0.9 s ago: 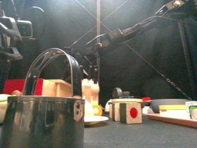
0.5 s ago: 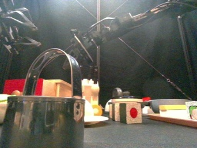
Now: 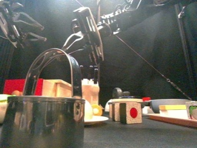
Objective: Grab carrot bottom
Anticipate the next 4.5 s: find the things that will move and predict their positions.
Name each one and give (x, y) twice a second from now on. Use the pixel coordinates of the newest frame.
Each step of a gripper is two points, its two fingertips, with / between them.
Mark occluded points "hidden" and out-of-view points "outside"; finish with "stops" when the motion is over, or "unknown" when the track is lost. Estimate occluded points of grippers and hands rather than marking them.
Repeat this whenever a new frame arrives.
left gripper: (44, 28)/(46, 40) (43, 42)/(45, 51) (42, 45)/(42, 54) (42, 47)/(41, 55) (42, 49)/(40, 56) (41, 49)/(40, 57) (41, 50)/(39, 57) stops
right gripper: (61, 51)/(62, 57) (59, 56)/(61, 59) (66, 74)/(69, 75) (66, 92)/(74, 92) (58, 101)/(75, 103) (60, 105)/(76, 108) (63, 109)/(79, 111) (67, 111)/(80, 112) (66, 111)/(78, 112) (65, 112)/(76, 113)

